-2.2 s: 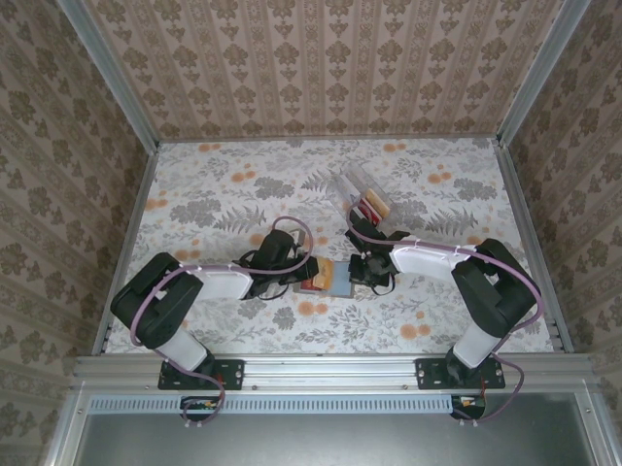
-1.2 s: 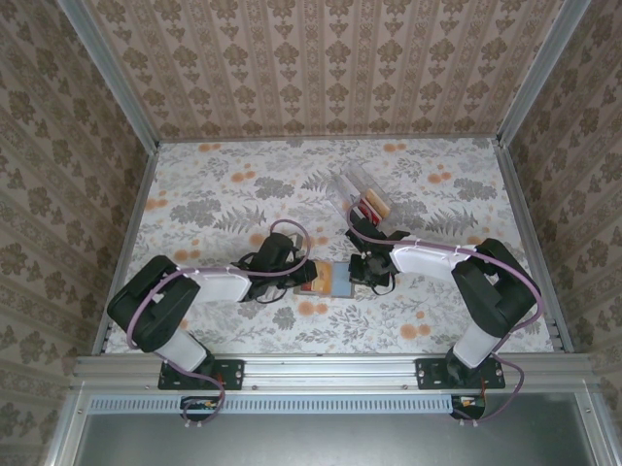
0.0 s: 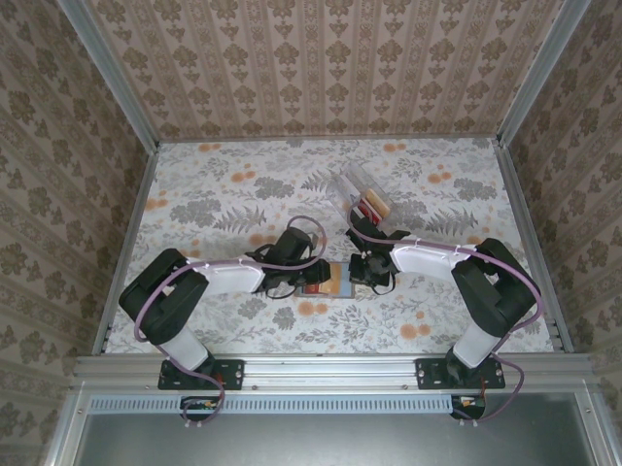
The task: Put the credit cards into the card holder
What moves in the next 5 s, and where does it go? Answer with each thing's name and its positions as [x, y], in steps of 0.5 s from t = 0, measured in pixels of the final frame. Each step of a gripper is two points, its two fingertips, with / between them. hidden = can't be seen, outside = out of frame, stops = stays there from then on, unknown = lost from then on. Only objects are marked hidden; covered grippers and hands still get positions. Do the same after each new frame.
robot's left gripper: [321, 274]/[328, 273] [324, 275]/[333, 274] [323, 277]/[334, 274] [322, 277]/[335, 273] [324, 277]/[335, 273] [325, 277]/[337, 274] [319, 279]/[333, 277] [316, 278]/[331, 276] [319, 278]/[332, 277] [327, 278]/[340, 276] [306, 259]/[326, 256]
robot's right gripper: [355, 280]/[360, 281] [352, 279]/[355, 280] [351, 279]/[352, 280] [349, 280]/[350, 280] [348, 283]/[349, 284] [348, 283]/[349, 284] [347, 284]/[349, 285] [347, 284]/[348, 285] [347, 284]/[348, 285] [347, 284]/[349, 285] [355, 250]/[365, 253]

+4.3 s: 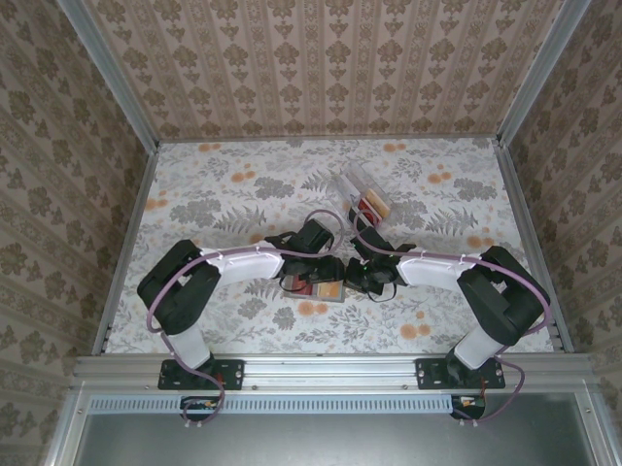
robot's left gripper: [327, 277]/[340, 276] [319, 266]/[335, 264] [287, 248]/[314, 242] [283, 242]/[310, 235] [280, 248]/[306, 238] stops
robot's right gripper: [347, 284]/[348, 285] [347, 269]/[354, 271] [366, 219]/[377, 220] [356, 218]/[366, 214] [359, 223]/[368, 217] [359, 218]/[367, 211] [359, 217]/[366, 210] [360, 220]/[368, 212] [362, 218]/[369, 211] [363, 216]/[370, 210] [365, 213]/[369, 209]

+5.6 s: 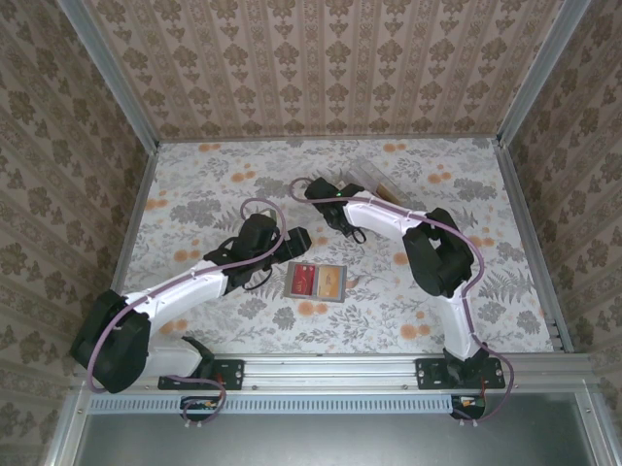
gold credit card: [328, 282] [328, 282] [328, 282] [328, 282] [328, 282] [328, 282] [327, 280] [326, 279] [313, 280] stops
black credit card: hidden [358, 221] [358, 217] [357, 244] [348, 268] [345, 274] [342, 273] [337, 272] [329, 270] [334, 273] [330, 277]
robot's left gripper: [279, 249]/[304, 238] [278, 249]/[304, 239] [278, 253]/[304, 242] [274, 257]/[301, 247] [271, 270]/[295, 260] [277, 275]/[298, 267] [281, 276]/[299, 269] [285, 275]/[299, 270] [285, 274]/[301, 267] [282, 272]/[300, 266] [291, 276]/[305, 272]
robot's right gripper: [364, 215]/[365, 215] [368, 214]/[368, 213] [375, 210]/[376, 210] [363, 234]/[364, 234] [349, 266]/[350, 266] [352, 272]/[352, 272] [349, 274]/[350, 275] [340, 270]/[341, 270] [330, 267]/[330, 268] [342, 273]/[342, 274] [334, 272]/[335, 272]

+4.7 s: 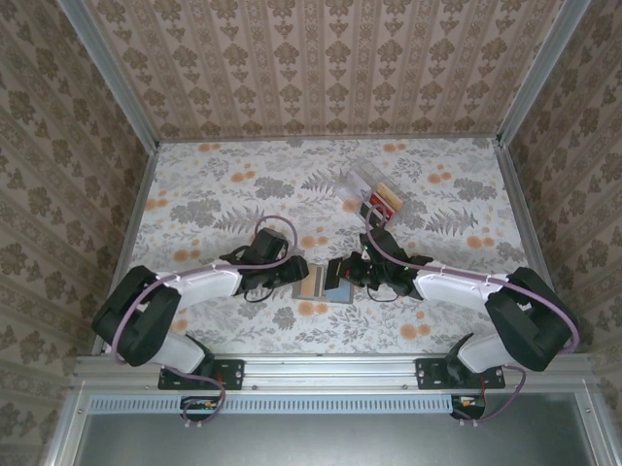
black credit card: [333, 274] [328, 279] [324, 280] [326, 278] [329, 275] [328, 280] [318, 279] stops
robot's right gripper: [339, 272]/[340, 272] [336, 277]/[336, 277] [333, 279]/[333, 280] [332, 280]/[332, 280] [337, 275]/[337, 275] [335, 281]/[335, 281] [326, 279]/[326, 279] [319, 278]/[320, 278] [327, 269]/[341, 274] [365, 215]/[386, 222] [394, 175]/[414, 187]

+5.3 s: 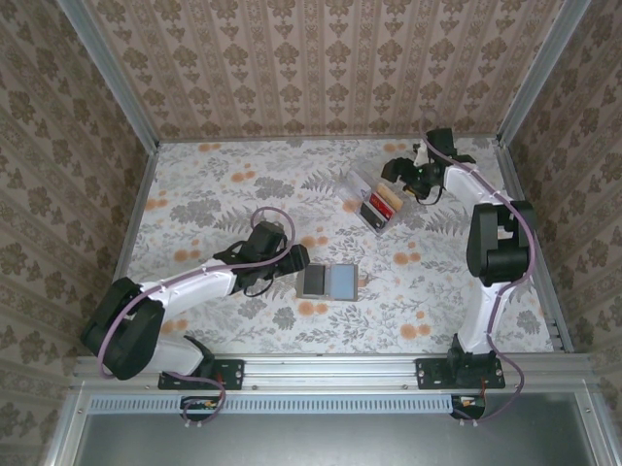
clear plastic card tray: [370, 193] [365, 201] [360, 203] [359, 203] [359, 201] [361, 201] [363, 201] [365, 201] [366, 199] stops
black credit card: [372, 216] [359, 222] [351, 225] [351, 227] [353, 229] hidden hidden hidden [343, 228] [358, 232] [349, 232]
robot's left gripper: [281, 263]/[303, 257] [281, 263]/[302, 257] [281, 263]/[302, 256] [271, 259]/[293, 251] [260, 264]/[282, 255] [259, 264]/[282, 255] [259, 264]/[282, 255] [259, 265]/[282, 255] [260, 266]/[283, 256] [271, 260]/[293, 251] [304, 244]/[318, 234]
robot's right gripper: [384, 177]/[403, 189] [371, 194]/[387, 206] [374, 197]/[395, 201] [342, 220]/[356, 216] [346, 225]/[358, 220] [350, 225]/[361, 218] [355, 220]/[363, 214] [357, 216]/[361, 213] [355, 216]/[355, 216] [363, 217]/[363, 217] [357, 230]/[357, 230]

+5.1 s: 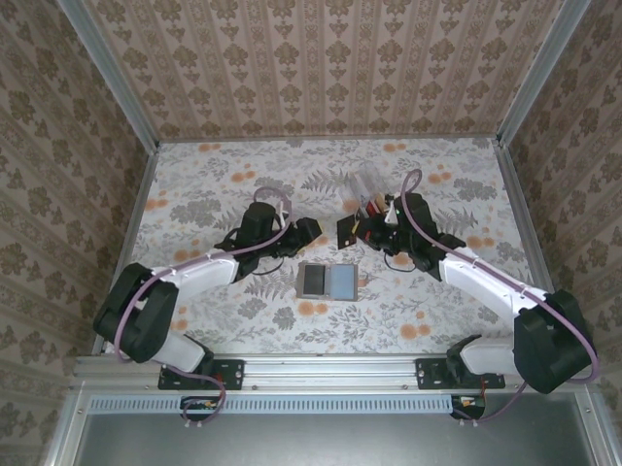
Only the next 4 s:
black credit card: [346, 232] [338, 224] [334, 225] [333, 226] [325, 244] [325, 261] [325, 273] [327, 277] [331, 280]
robot's left gripper: [310, 239]/[321, 230] [321, 231]/[327, 224] [325, 227]/[327, 225] [324, 225]/[325, 225] [316, 240]/[316, 240] [317, 259]/[317, 259] [317, 270]/[317, 270] [319, 276]/[319, 276] [321, 278]/[321, 278]
robot's right gripper: [354, 230]/[355, 230] [347, 223]/[348, 224] [343, 225]/[343, 225] [343, 228]/[344, 229] [347, 247]/[351, 250] [350, 275]/[353, 276] [359, 283]/[361, 284] stops

